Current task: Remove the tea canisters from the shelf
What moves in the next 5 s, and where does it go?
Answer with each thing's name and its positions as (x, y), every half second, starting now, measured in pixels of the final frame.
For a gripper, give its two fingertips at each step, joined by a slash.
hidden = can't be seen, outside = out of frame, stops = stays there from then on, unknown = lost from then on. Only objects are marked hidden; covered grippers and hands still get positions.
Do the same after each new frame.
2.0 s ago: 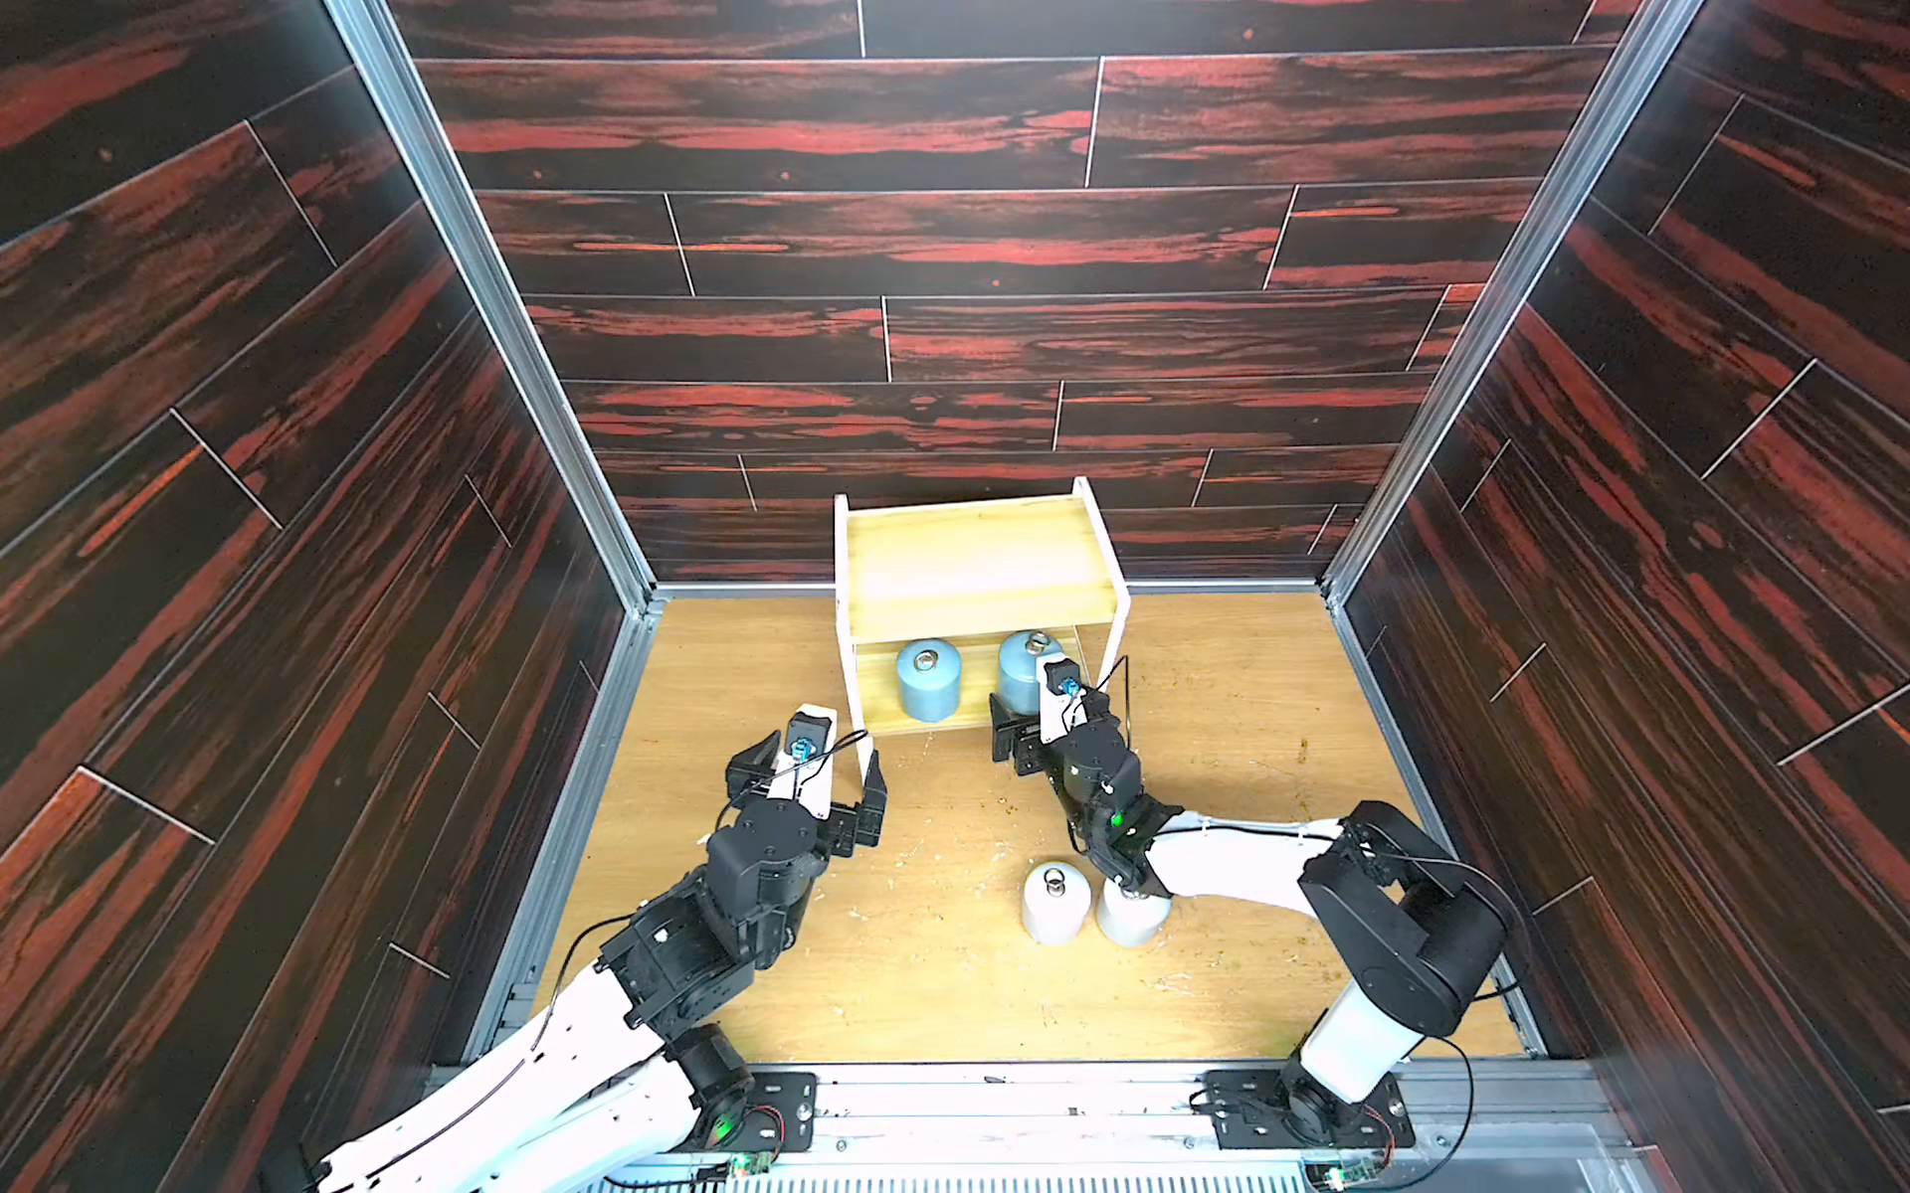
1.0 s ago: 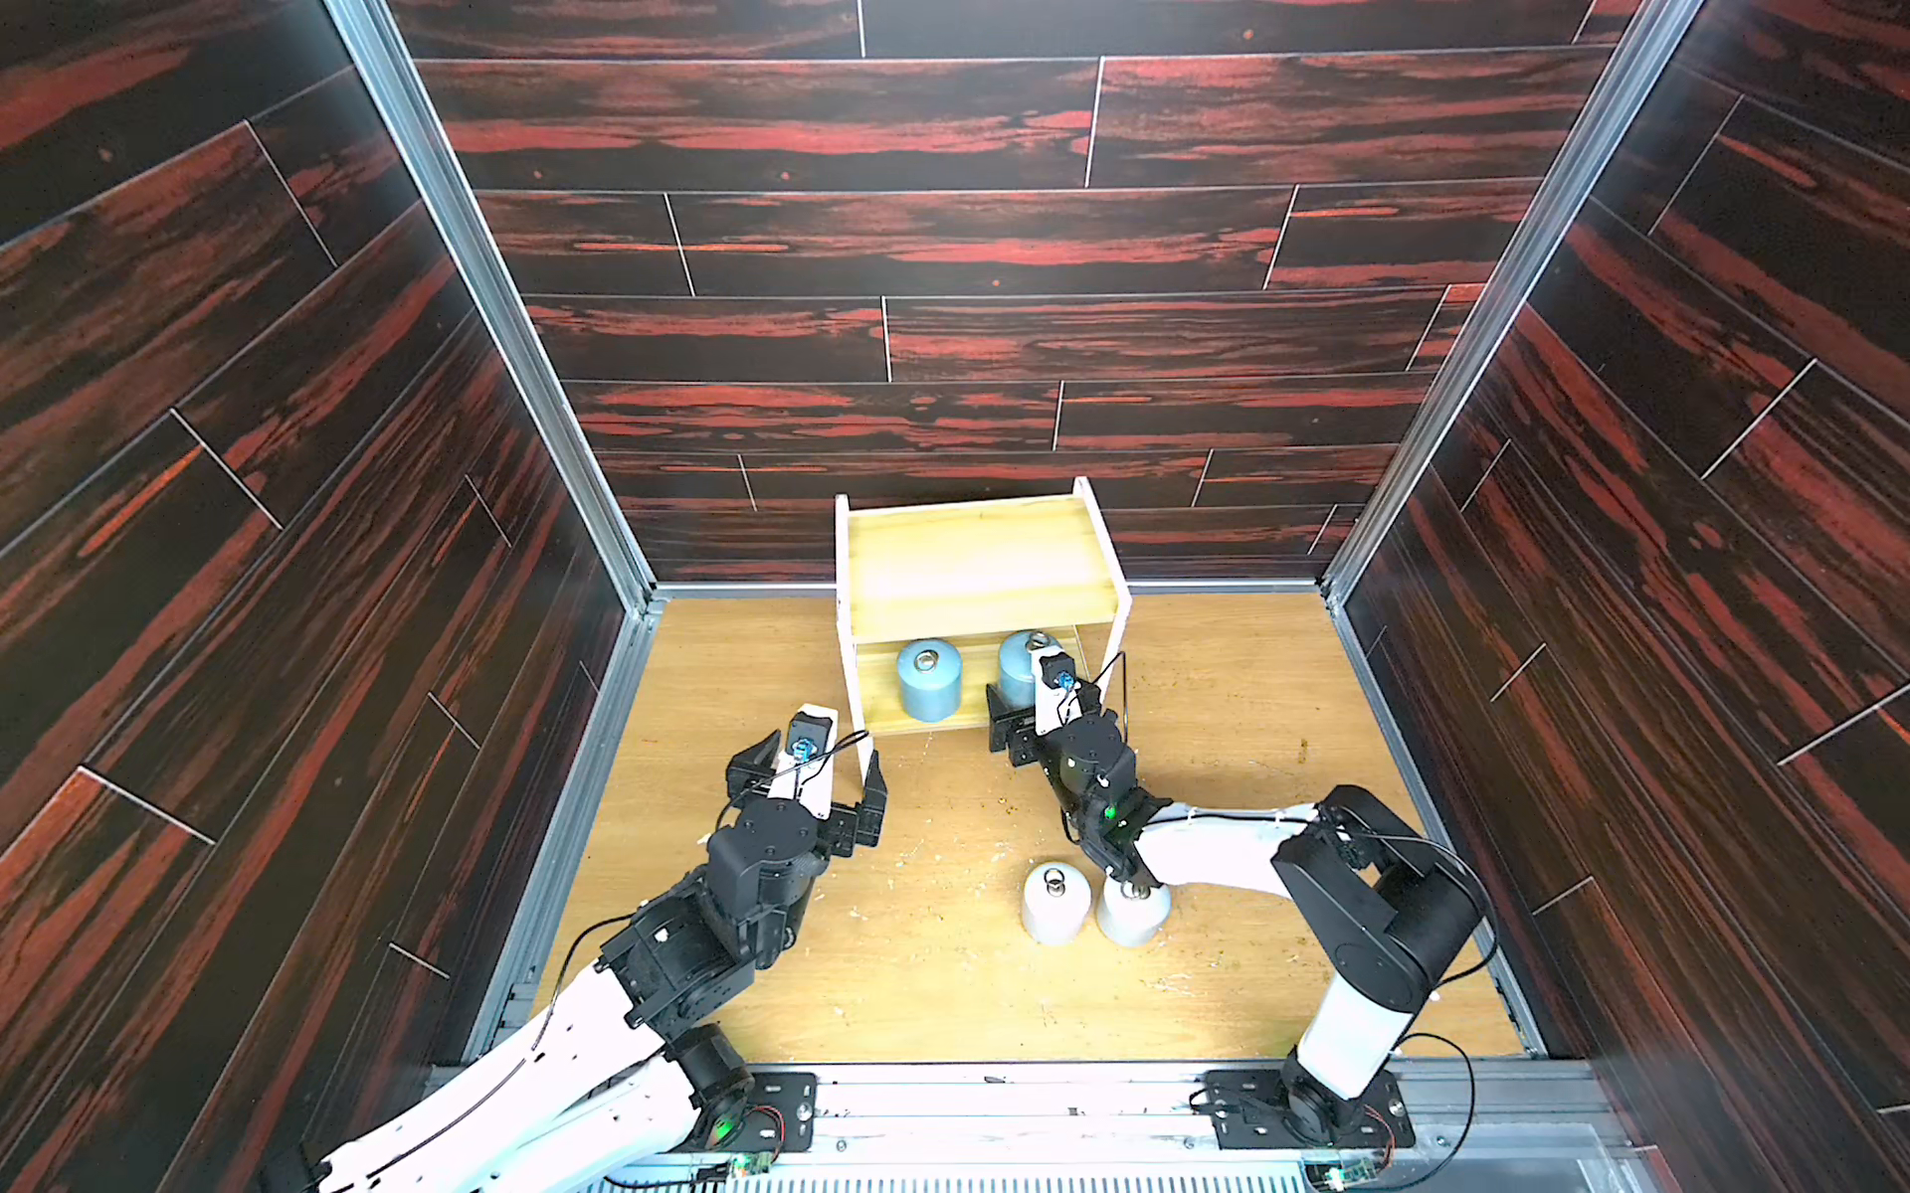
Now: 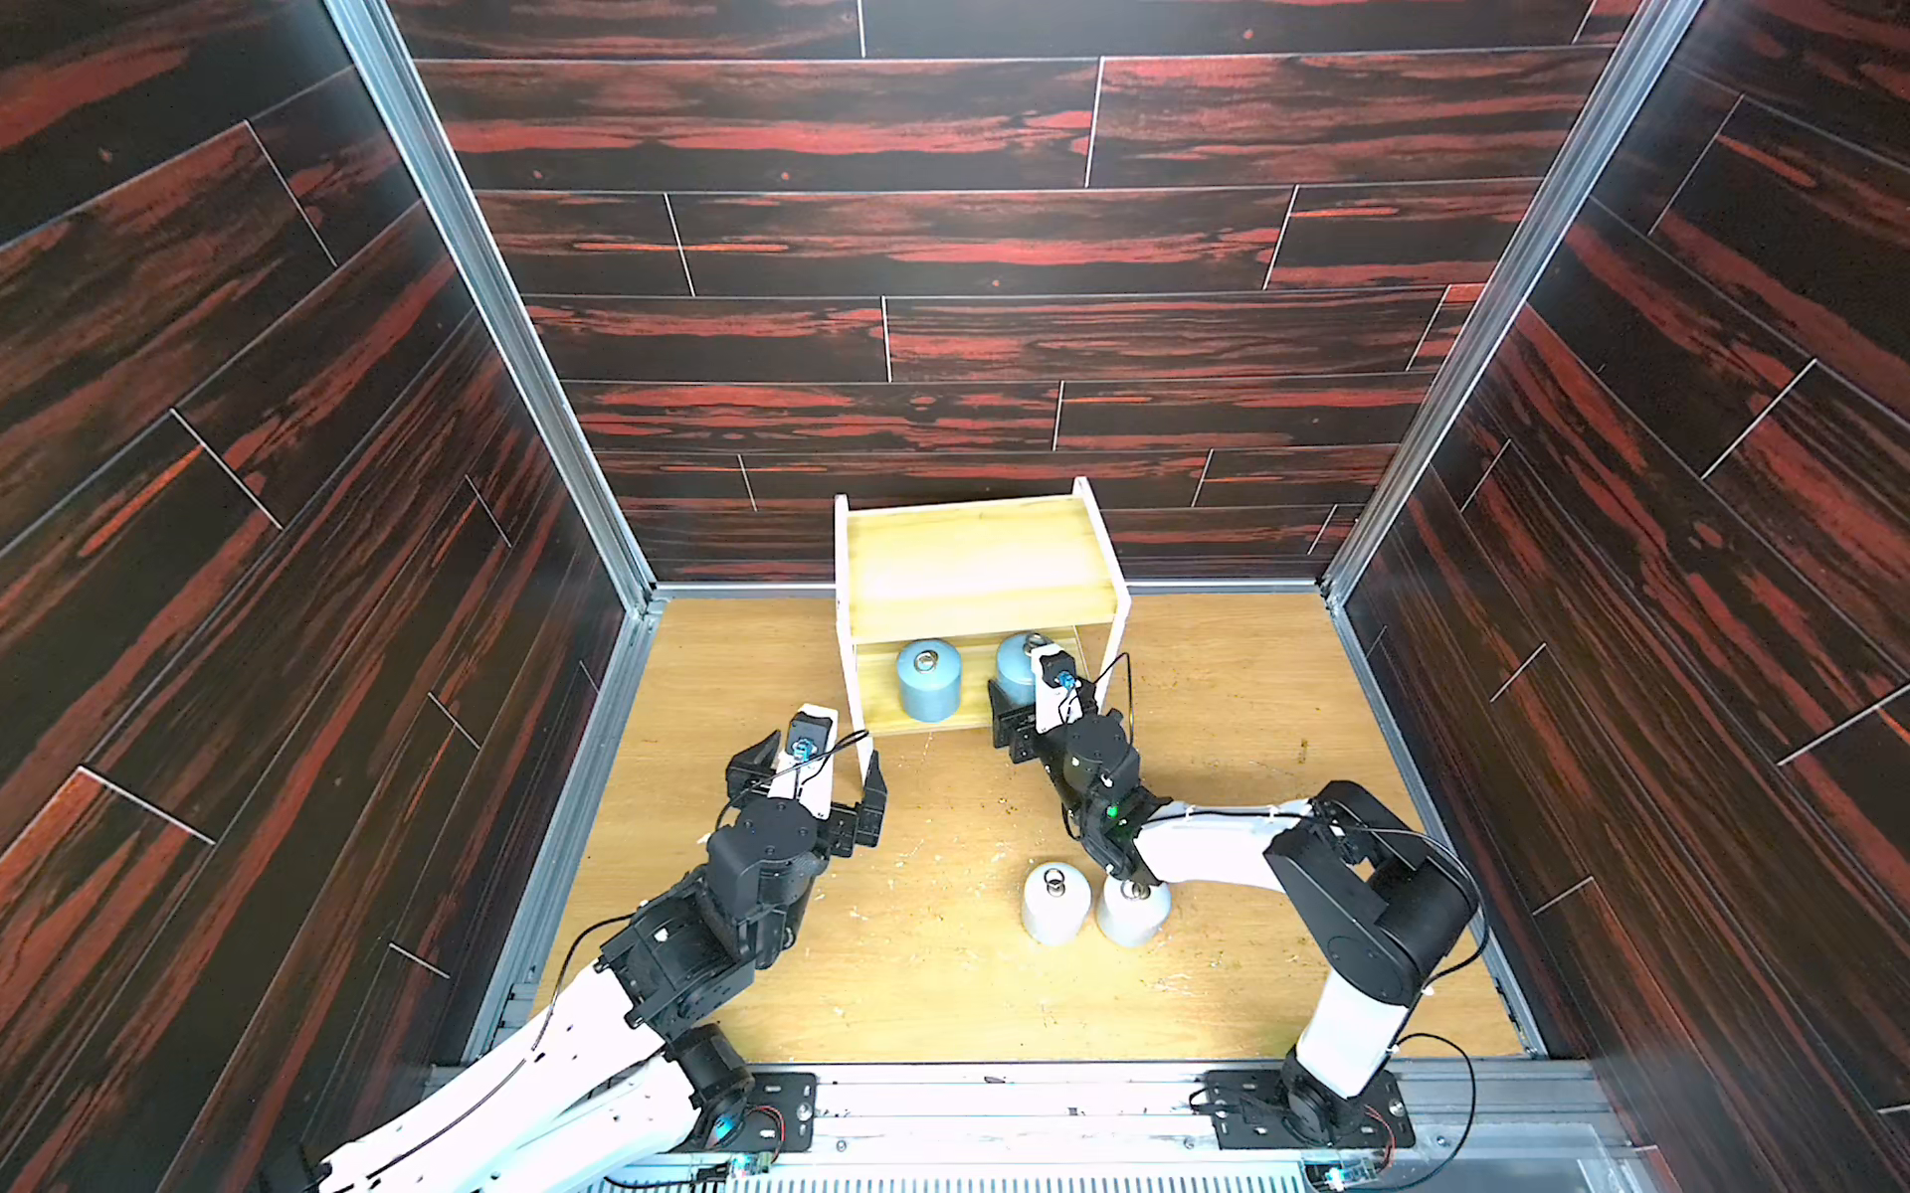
blue tea canister: (1030, 671) (1036, 689) (1018, 737) (985, 799) (952, 862) (955, 894) (953, 908) (958, 913) stops
robot's right gripper: (992, 683)/(1050, 667) (998, 704)/(1055, 684) (993, 741)/(1049, 714) (953, 816)/(1007, 777) (920, 896)/(972, 852) (925, 919)/(980, 882) (921, 925)/(977, 891) stops

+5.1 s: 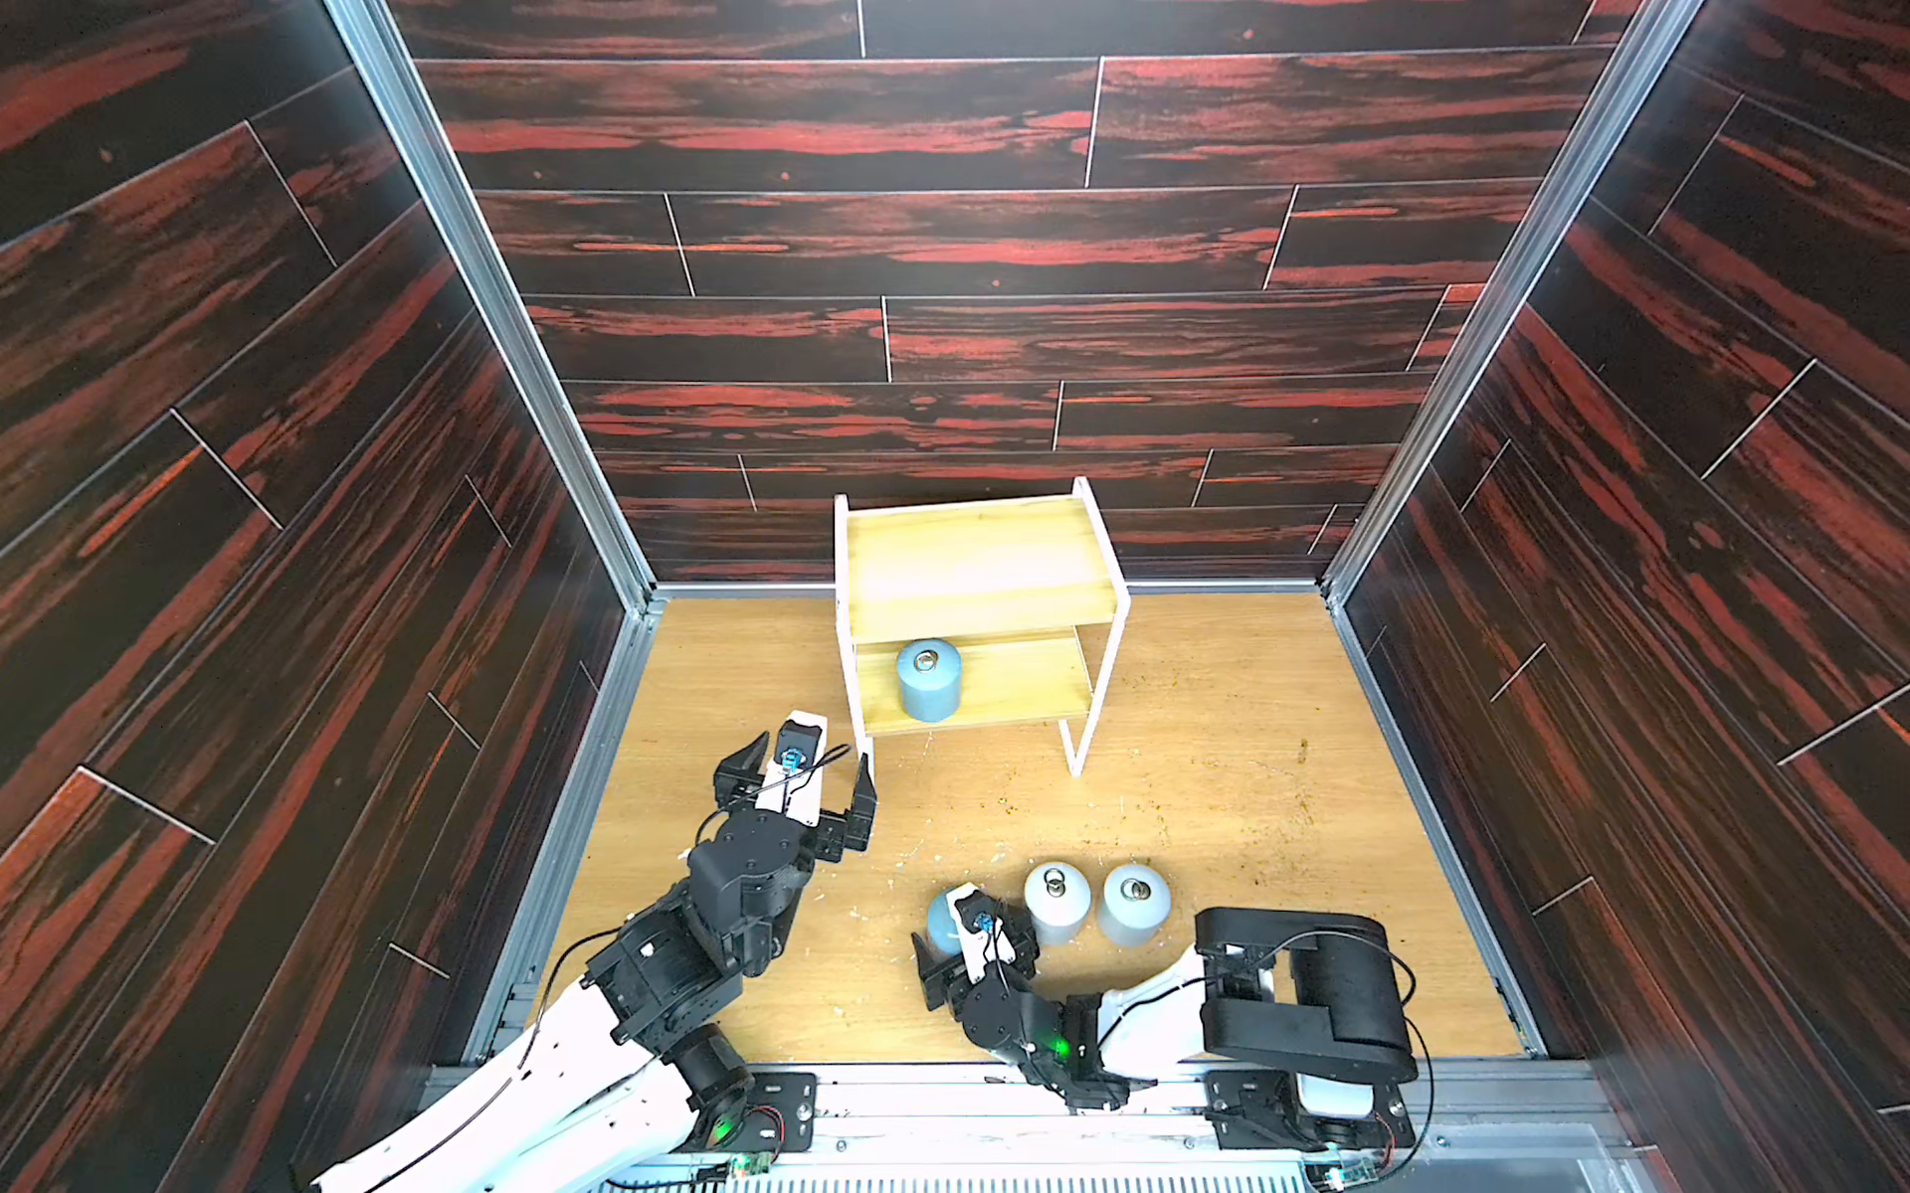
robot's left gripper: (770, 738)/(863, 759) (768, 739)/(861, 761) (770, 740)/(863, 763) (775, 741)/(867, 764) (806, 742)/(894, 767) (865, 737)/(947, 762) (907, 720)/(985, 741) (910, 698)/(990, 710) (904, 696)/(983, 703) (890, 687)/(969, 692) (890, 687)/(966, 692)
robot's right gripper: (915, 937)/(982, 900) (915, 931)/(985, 893) (912, 925)/(983, 886) (906, 915)/(978, 875) (923, 855)/(1000, 822) (1010, 757)/(1091, 735) (1041, 751)/(1120, 730) stops

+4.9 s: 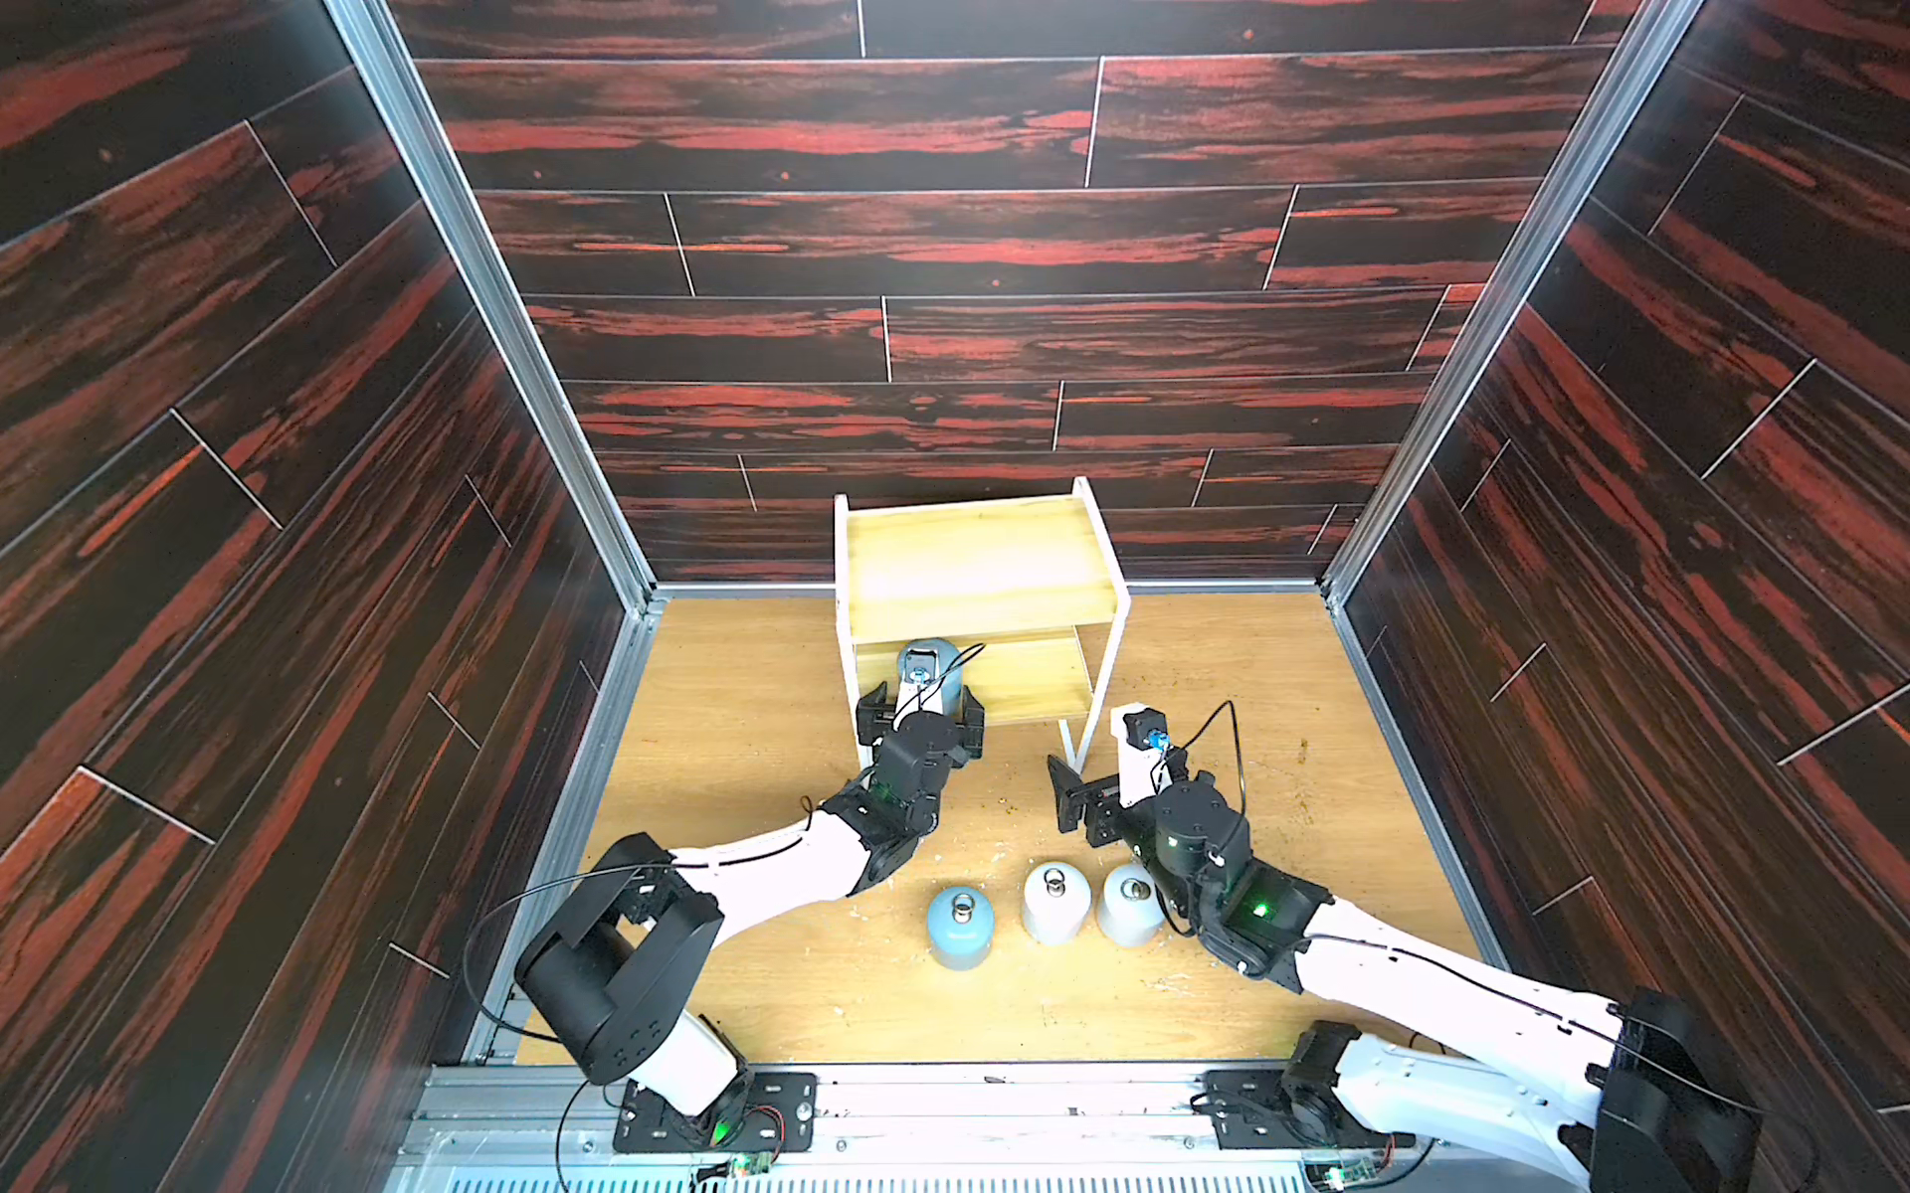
blue tea canister: (928, 680) (928, 680) (928, 680) (928, 680) (938, 687) (946, 707) (928, 725) (889, 778) (863, 820) (851, 862) (854, 886)
robot's left gripper: (888, 686)/(965, 691) (888, 679)/(965, 685) (891, 669)/(965, 674) (898, 666)/(960, 672) (908, 672)/(970, 680) (919, 694)/(981, 710) (898, 706)/(963, 723) (862, 758)/(927, 773) (834, 808)/(899, 818) (826, 853)/(888, 861) (831, 878)/(892, 887)

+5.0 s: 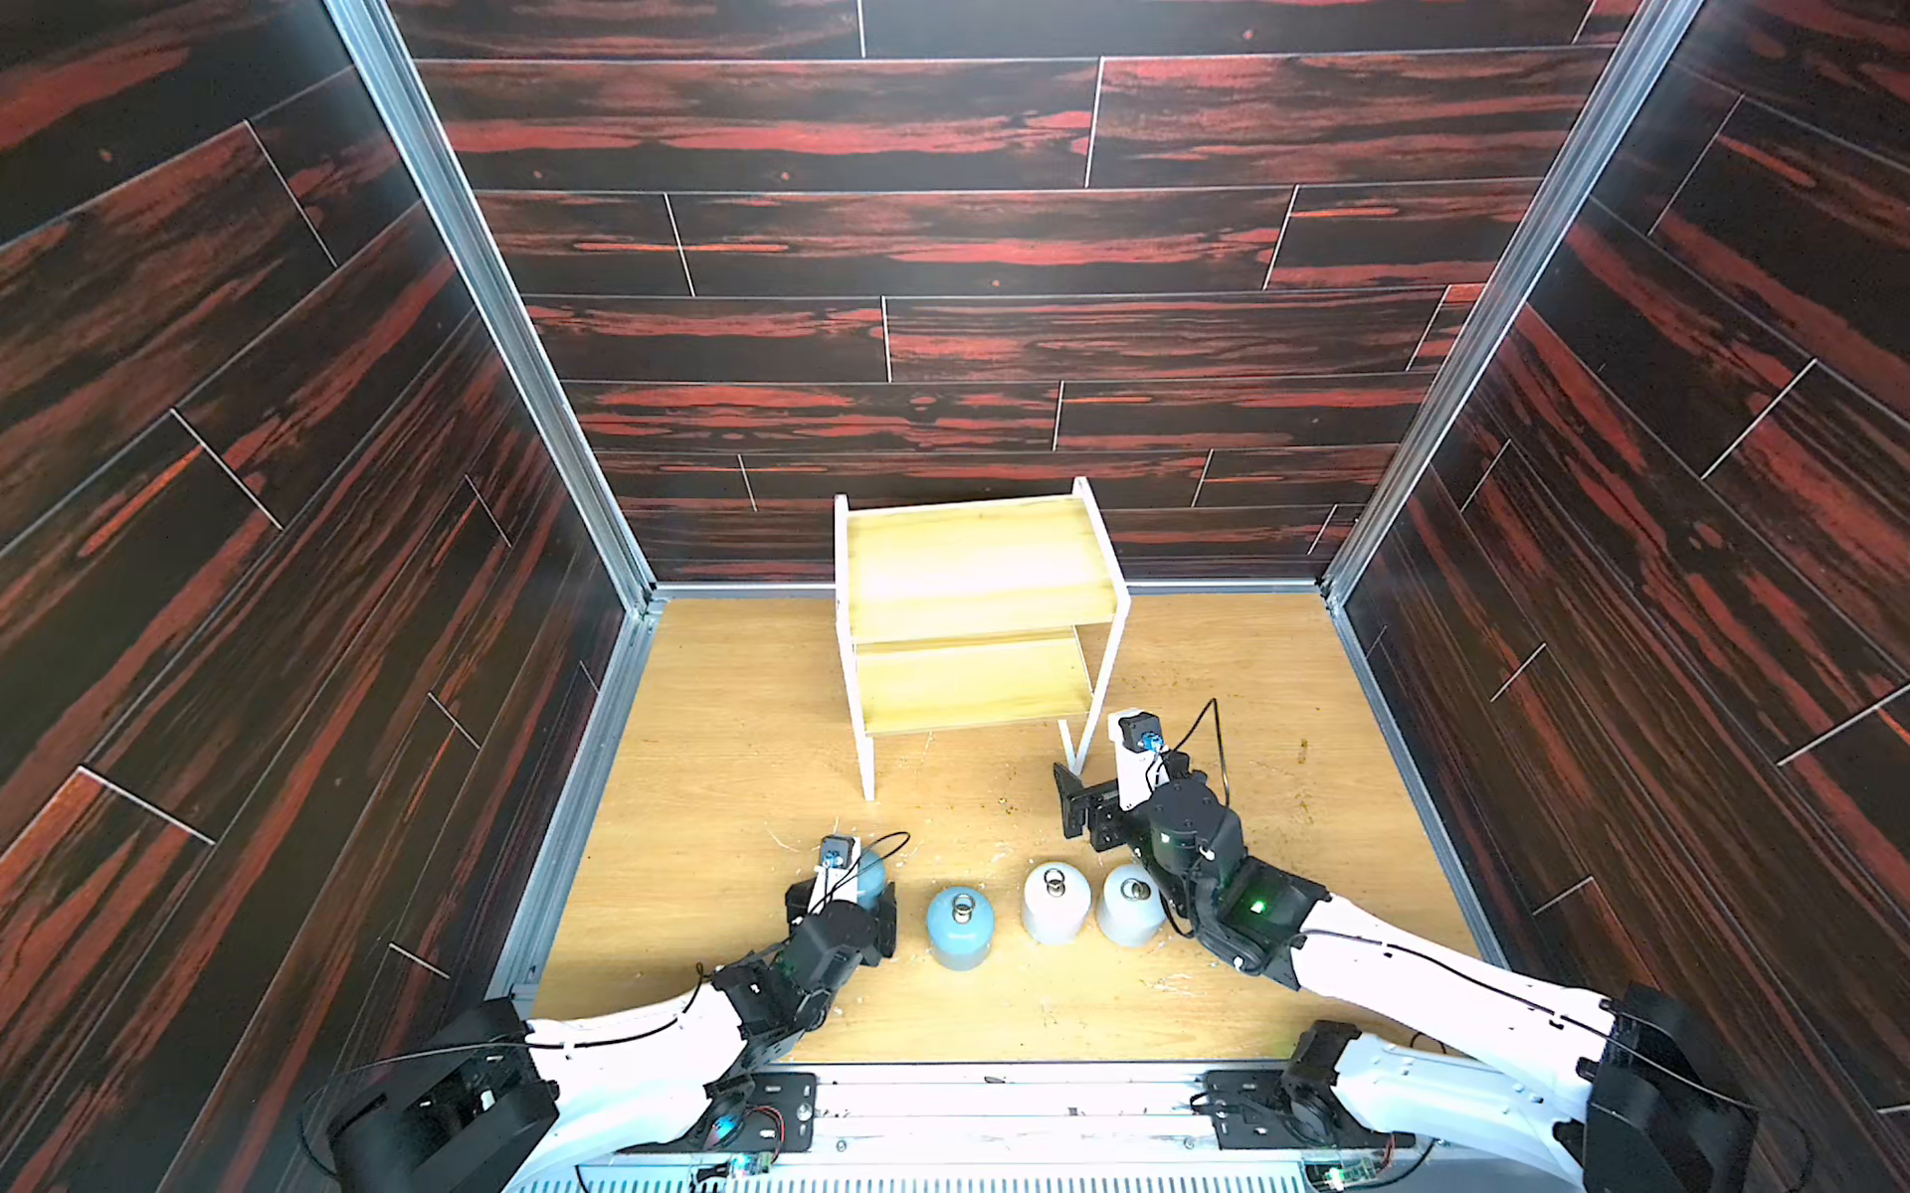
robot's left gripper: (831, 878)/(892, 887) (845, 887)/(904, 900) (845, 892)/(904, 905) (850, 890)/(909, 902) (847, 895)/(909, 908) (846, 899)/(910, 913) (846, 895)/(911, 909) (844, 889)/(910, 903) (847, 876)/(914, 891) (845, 862)/(915, 879) (892, 848)/(955, 880)

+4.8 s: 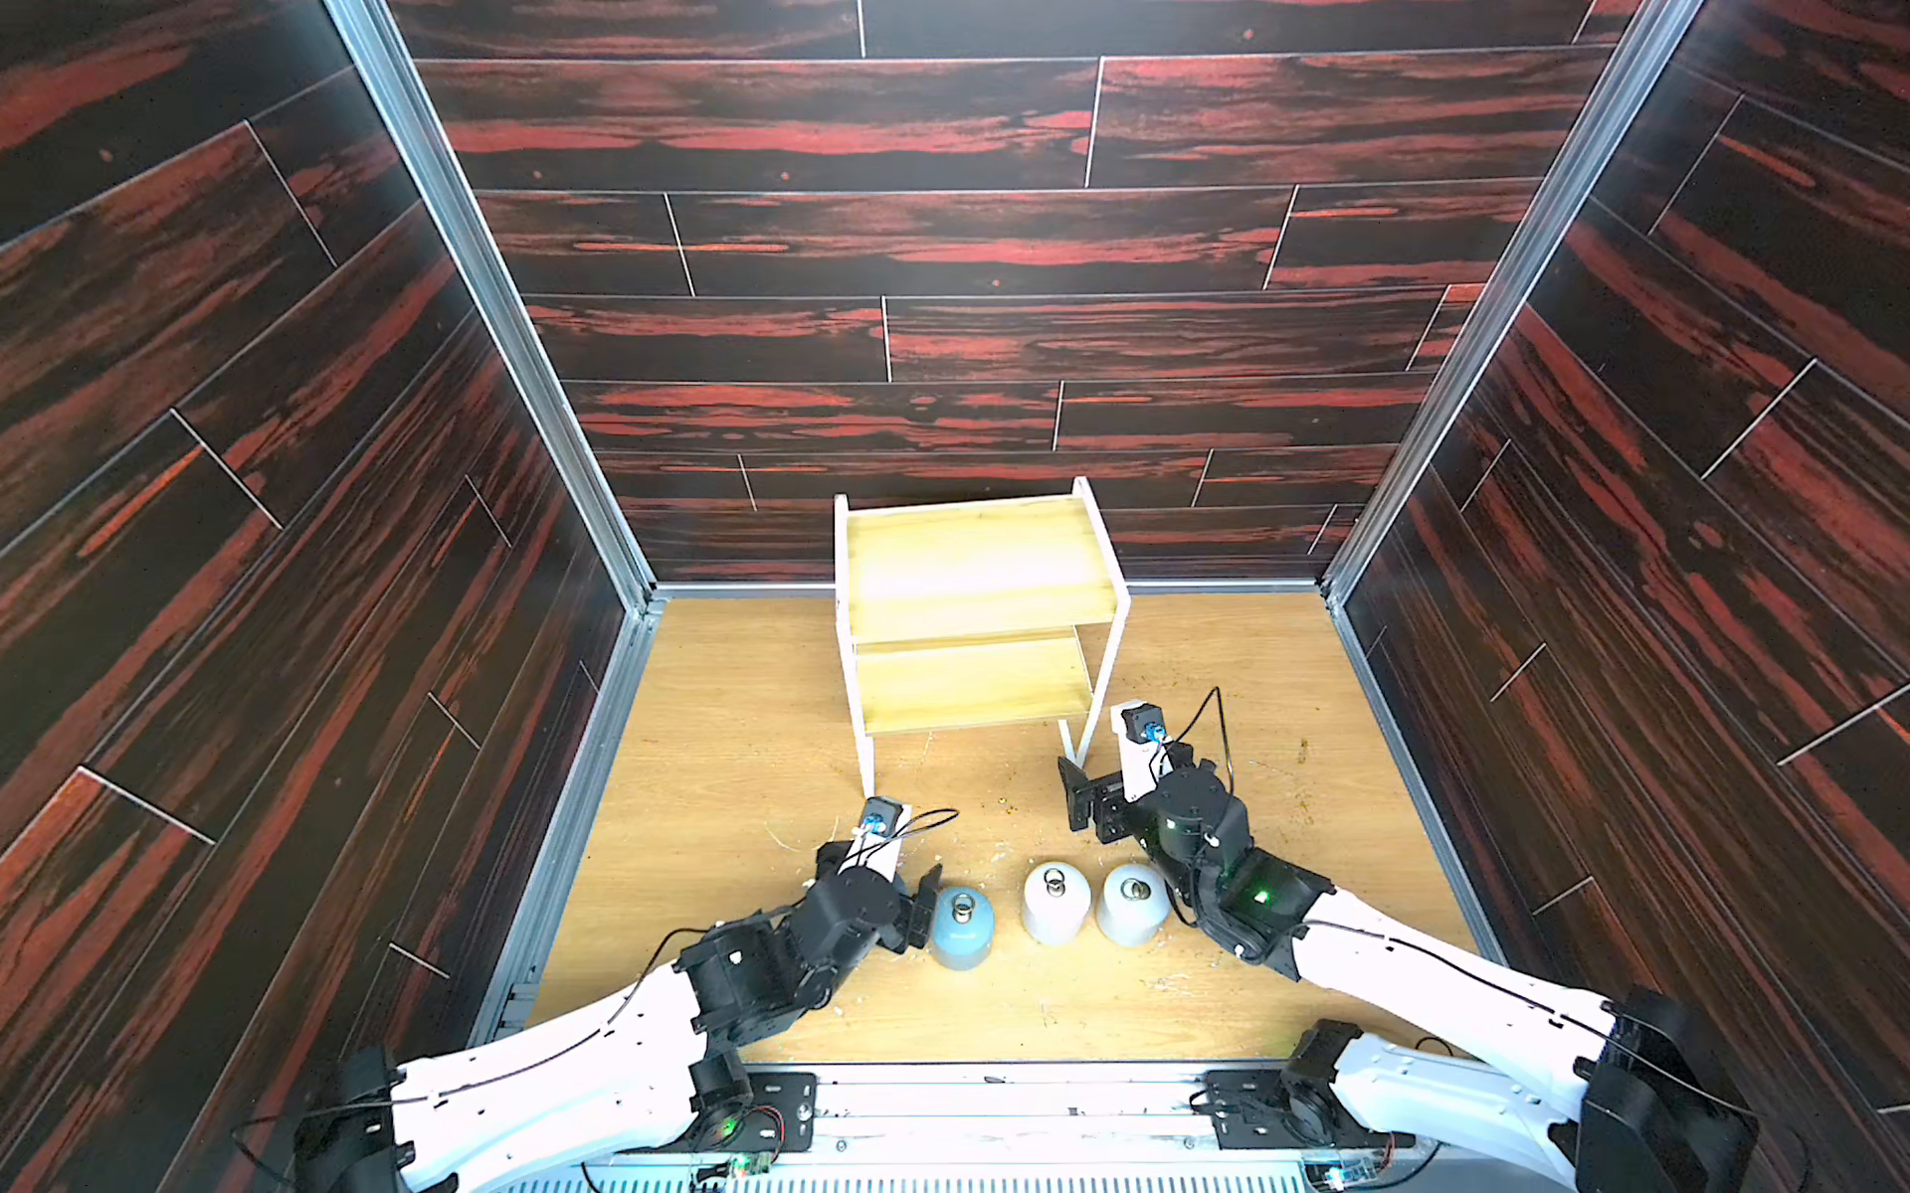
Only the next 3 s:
robot's left gripper: (874, 846)/(939, 873) (876, 810)/(950, 846) (729, 756)/(816, 753) (680, 784)/(753, 763) (687, 758)/(758, 738) stops
robot's right gripper: (1061, 762)/(1135, 738) (1088, 751)/(1164, 733) (1190, 708)/(1269, 713) (1199, 739)/(1272, 747) (1216, 717)/(1291, 725) (1209, 737)/(1284, 741) (1210, 734)/(1286, 737)

